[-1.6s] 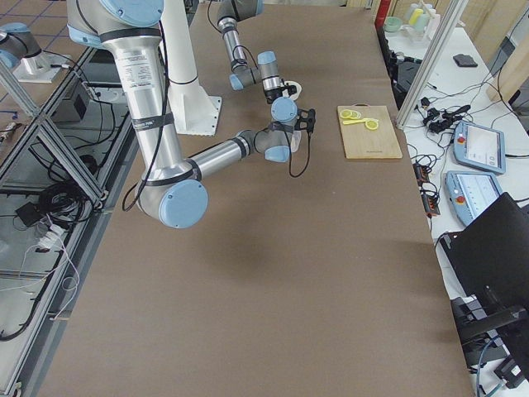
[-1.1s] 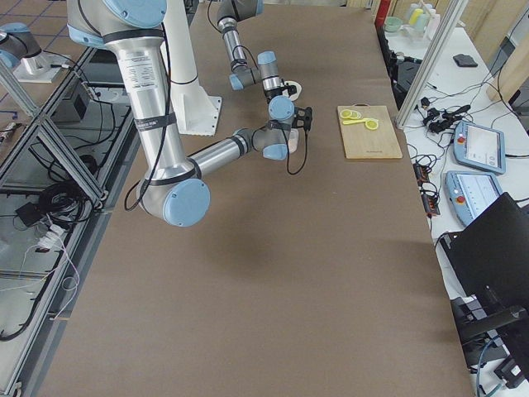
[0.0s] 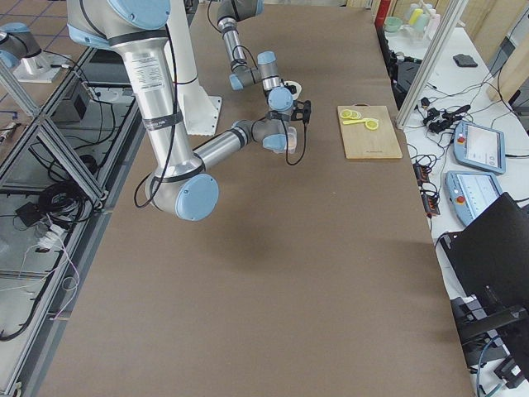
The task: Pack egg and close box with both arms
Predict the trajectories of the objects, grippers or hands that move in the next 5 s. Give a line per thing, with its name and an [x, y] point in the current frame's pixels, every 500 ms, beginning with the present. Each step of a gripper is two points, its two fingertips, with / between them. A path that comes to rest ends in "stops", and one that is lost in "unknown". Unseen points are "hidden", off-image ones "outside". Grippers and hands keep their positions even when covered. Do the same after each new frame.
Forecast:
robot's left gripper: [282, 132]/[282, 132] [282, 131]/[282, 131] [282, 125]/[282, 125] [288, 104]/[290, 104] [289, 69]/[287, 75] [308, 32]/[302, 41] [317, 5]/[312, 14] outside/[307, 0] outside/[291, 0] stops
robot's right gripper: [286, 120]/[286, 124] [286, 116]/[285, 122] [287, 103]/[285, 123] [297, 100]/[293, 120] [314, 128]/[311, 149] [319, 196]/[322, 221] [310, 270]/[316, 301] [302, 289]/[307, 321] [297, 283]/[300, 315] [284, 289]/[286, 321] [262, 300]/[264, 332]

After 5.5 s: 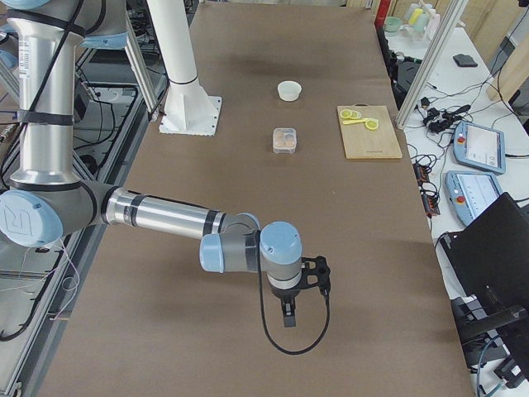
robot's right gripper: [293, 285]/[296, 316] [315, 255]/[316, 284] [307, 256]/[307, 285] stops

